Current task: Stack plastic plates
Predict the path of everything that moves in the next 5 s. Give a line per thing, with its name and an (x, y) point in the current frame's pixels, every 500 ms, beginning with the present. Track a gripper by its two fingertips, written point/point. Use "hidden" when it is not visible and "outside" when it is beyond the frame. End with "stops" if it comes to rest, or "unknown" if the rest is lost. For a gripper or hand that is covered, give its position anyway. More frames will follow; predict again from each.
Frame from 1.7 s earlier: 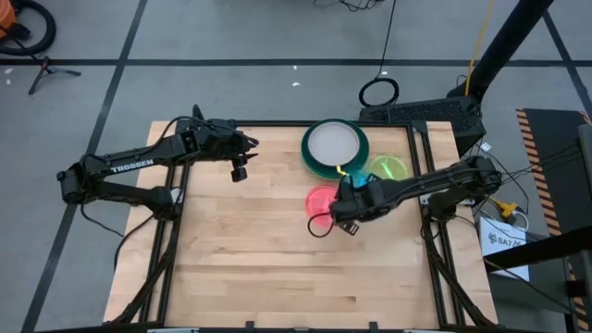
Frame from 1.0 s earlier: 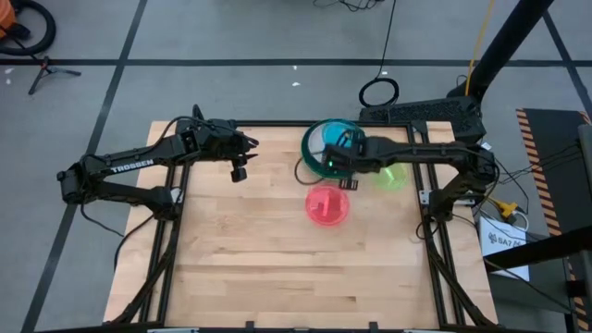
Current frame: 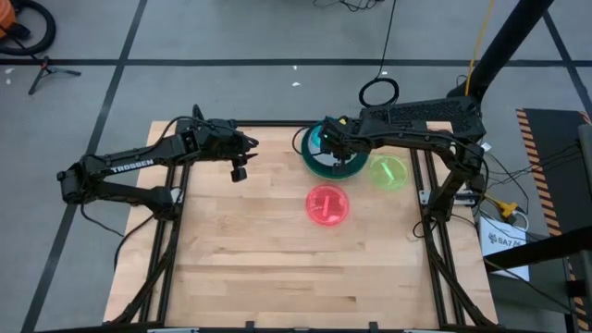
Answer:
robot's right gripper: (336, 150)/(336, 147) (335, 156)/(338, 149) (343, 181)/(350, 176) (345, 197)/(352, 192) (348, 206)/(354, 202) (347, 208)/(353, 205) (343, 208)/(350, 205) (343, 205)/(348, 202) (340, 203)/(344, 201) stops

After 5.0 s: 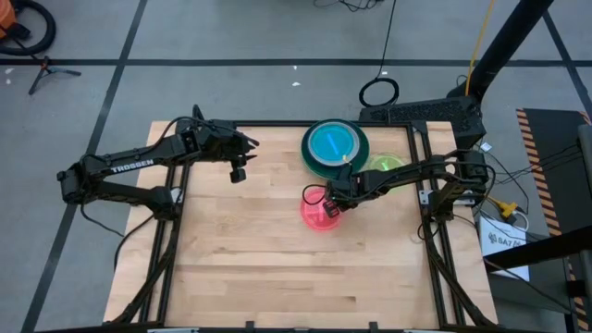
translucent pink plate: (322, 210) (321, 212) (315, 213) (306, 209) (300, 193) (303, 163) (330, 136) (337, 139) (334, 141) stops
robot's right gripper: (338, 204)/(340, 203) (338, 203)/(339, 203) (332, 201)/(332, 201) (321, 196)/(321, 196) (315, 179)/(315, 179) (320, 150)/(320, 150) (344, 126)/(344, 126) (352, 127)/(352, 127) (349, 128)/(351, 128) (355, 136)/(358, 135) (369, 153)/(373, 151)

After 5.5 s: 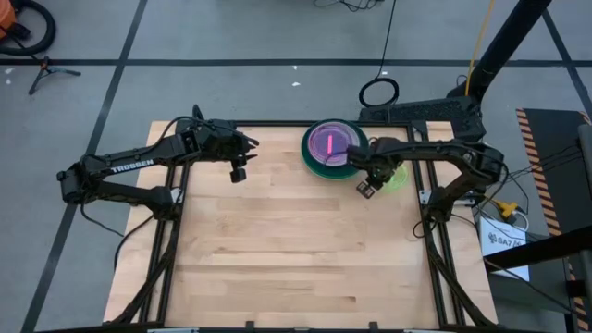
translucent lime green plate: (388, 171) (388, 171) (388, 171) (387, 171) (387, 172) (380, 178) (374, 184) (360, 182) (341, 176) (339, 156) (338, 140)
robot's right gripper: (376, 183)/(379, 180) (375, 188)/(379, 183) (372, 187)/(377, 181) (372, 187)/(376, 183) (374, 187)/(374, 186) (372, 188)/(372, 187) (365, 197)/(365, 197) (354, 203)/(354, 203) (332, 204)/(332, 204) (329, 176)/(329, 176) (332, 152)/(332, 152)

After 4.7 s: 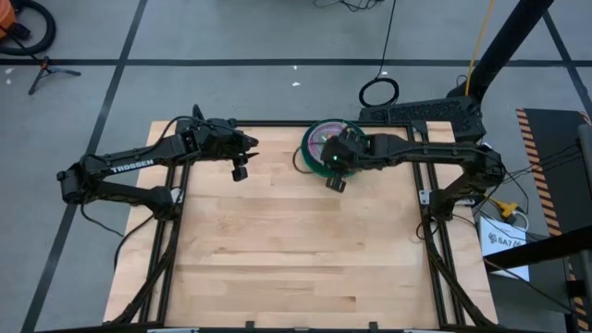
robot's left gripper: (257, 146)/(258, 153) (257, 146)/(258, 153) (256, 146)/(258, 153) (256, 146)/(258, 153) (256, 146)/(258, 153) (255, 148)/(257, 155) (263, 169)/(263, 176) (245, 175)/(245, 182) (215, 174)/(215, 182) (221, 177)/(221, 184) (223, 179)/(222, 186)
robot's right gripper: (330, 163)/(330, 163) (331, 152)/(331, 152) (332, 157)/(332, 157) (330, 160)/(330, 158) (328, 162)/(330, 157) (320, 172)/(321, 166) (332, 175)/(333, 168) (355, 181)/(356, 173) (370, 181)/(371, 174) (371, 190)/(372, 183) (369, 193)/(369, 186)

